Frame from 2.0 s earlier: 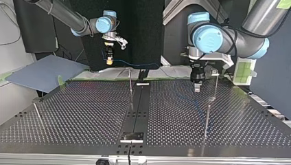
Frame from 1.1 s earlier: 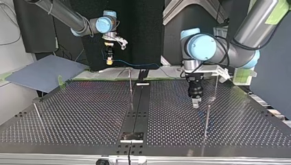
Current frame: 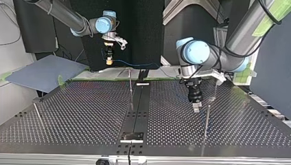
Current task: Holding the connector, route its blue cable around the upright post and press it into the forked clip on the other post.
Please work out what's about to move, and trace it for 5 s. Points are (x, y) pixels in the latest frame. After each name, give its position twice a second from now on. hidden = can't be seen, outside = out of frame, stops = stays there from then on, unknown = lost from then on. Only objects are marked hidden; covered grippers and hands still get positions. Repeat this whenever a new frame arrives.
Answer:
robot's left gripper: (198, 108) (198, 111) (195, 103) (187, 93) (186, 87) (186, 86) (183, 84) (179, 80) (173, 79) (168, 72) (159, 73)

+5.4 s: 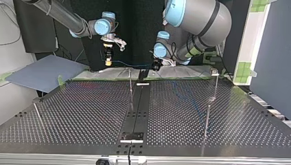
robot's left gripper: (155, 73) (153, 73) (155, 73) (154, 73) (148, 70) (147, 69) (147, 67) (143, 65) (143, 65) (147, 66) (150, 66)
robot's right gripper: (109, 62) (108, 63) (111, 63) (114, 64) (115, 63) (118, 63) (120, 63) stops

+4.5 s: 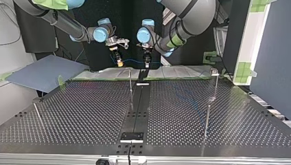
blue cable with connector: (169, 79) (169, 79) (169, 79) (170, 77) (171, 75) (173, 73) (173, 73) (173, 74) (172, 77) stops
robot's left gripper: (147, 66) (150, 66) (149, 66) (147, 64) (143, 63) (140, 63) (140, 64) (139, 65) (140, 66) stops
robot's right gripper: (121, 63) (120, 63) (120, 63) (119, 63) (118, 64) (116, 67) (114, 69) (112, 71) (110, 73) (108, 74) (108, 74)

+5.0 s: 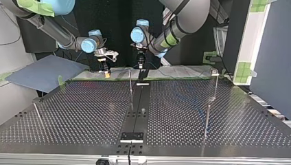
blue cable with connector: (171, 78) (171, 80) (170, 82) (170, 84) stops
robot's left gripper: (141, 67) (140, 69) (140, 72) (141, 74) (141, 76) (141, 76) (142, 76) (142, 78) (141, 78) (142, 78) (142, 75)
robot's right gripper: (108, 74) (108, 74) (107, 74) (106, 75) (106, 75) (105, 76) (105, 76) (104, 78) (100, 81) stops

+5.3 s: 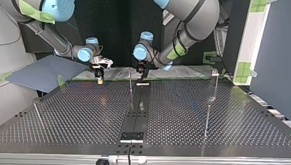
robot's left gripper: (140, 75) (134, 68) (131, 67) (131, 67) (131, 67) (131, 67) (131, 66) (131, 62) (133, 61) (136, 58) (139, 54)

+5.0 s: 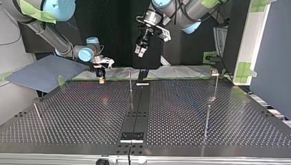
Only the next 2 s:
robot's left gripper: (139, 54) (144, 46) (152, 38) (158, 30) (158, 31)
robot's right gripper: (103, 80) (103, 80) (103, 80) (100, 80) (96, 85)

